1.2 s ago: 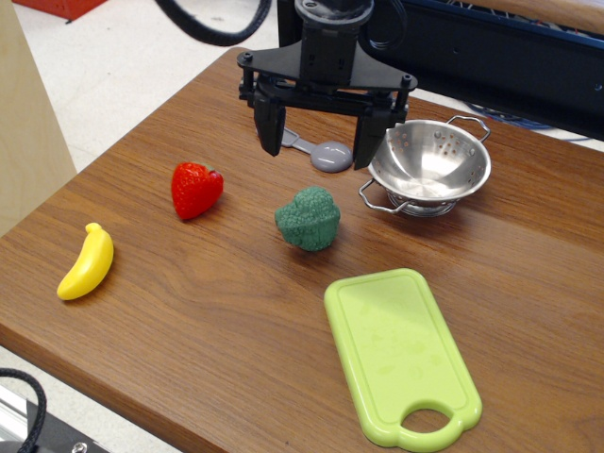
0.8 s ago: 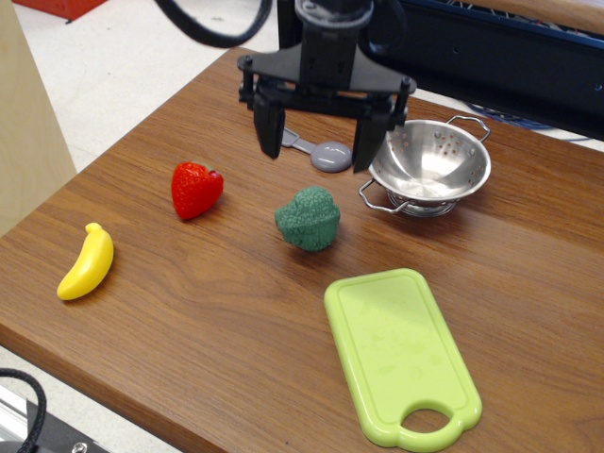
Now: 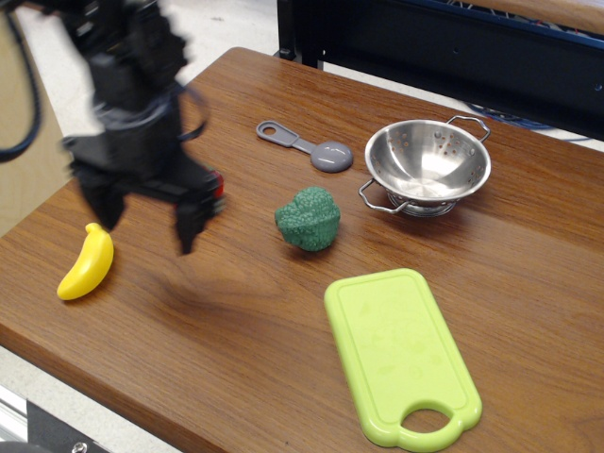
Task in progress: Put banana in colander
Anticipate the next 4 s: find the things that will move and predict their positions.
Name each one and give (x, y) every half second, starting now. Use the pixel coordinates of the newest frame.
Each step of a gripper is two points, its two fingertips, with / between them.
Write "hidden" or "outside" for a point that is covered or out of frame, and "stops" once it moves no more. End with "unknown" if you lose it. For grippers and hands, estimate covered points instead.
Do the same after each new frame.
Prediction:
yellow toy banana: (90, 264) (90, 264) (90, 264) (100, 274) (147, 218) (324, 153) (409, 159) (436, 169) (437, 171)
black robot gripper: (109, 230)/(186, 254) (65, 256)/(134, 281) (67, 267)/(128, 288) (89, 276)/(132, 287) (138, 218)/(180, 226) (309, 158)/(349, 158) (389, 155)/(434, 151) (399, 148)/(460, 141) (386, 136)/(461, 127)

